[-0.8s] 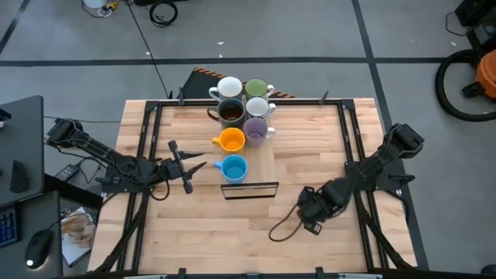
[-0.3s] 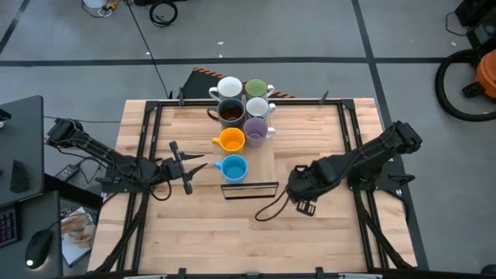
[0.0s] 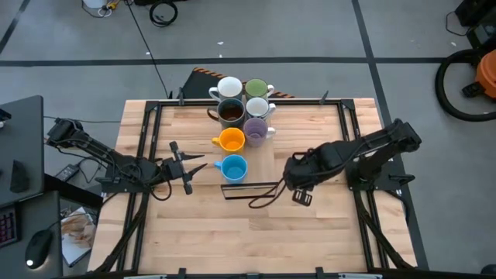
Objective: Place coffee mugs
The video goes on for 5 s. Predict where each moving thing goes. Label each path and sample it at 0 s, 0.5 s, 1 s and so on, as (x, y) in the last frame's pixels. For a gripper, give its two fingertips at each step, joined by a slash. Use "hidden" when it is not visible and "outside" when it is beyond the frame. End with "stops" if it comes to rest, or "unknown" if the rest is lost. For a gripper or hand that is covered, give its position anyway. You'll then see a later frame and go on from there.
robot's left gripper: (205, 155)/(207, 163) (205, 155)/(207, 163) (205, 155)/(207, 163) (205, 155)/(207, 163) (205, 155)/(207, 163) (205, 155)/(207, 163) (206, 165)/(207, 173) (201, 161)/(202, 170) (198, 145)/(199, 153) stops
robot's right gripper: (300, 183)/(301, 180) (280, 172)/(281, 169) (265, 173)/(265, 170) (264, 174)/(264, 171) (263, 174)/(263, 168) (259, 174)/(260, 163) (261, 168)/(262, 155) (265, 170)/(265, 157) (281, 164)/(280, 153) (290, 161)/(290, 151) (299, 159)/(299, 149)

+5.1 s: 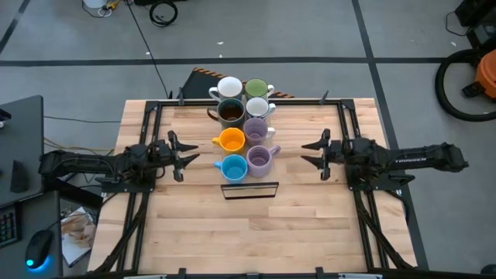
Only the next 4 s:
robot's right gripper: (301, 156)/(301, 146) (306, 150)/(307, 142) (309, 141)/(311, 134) stops

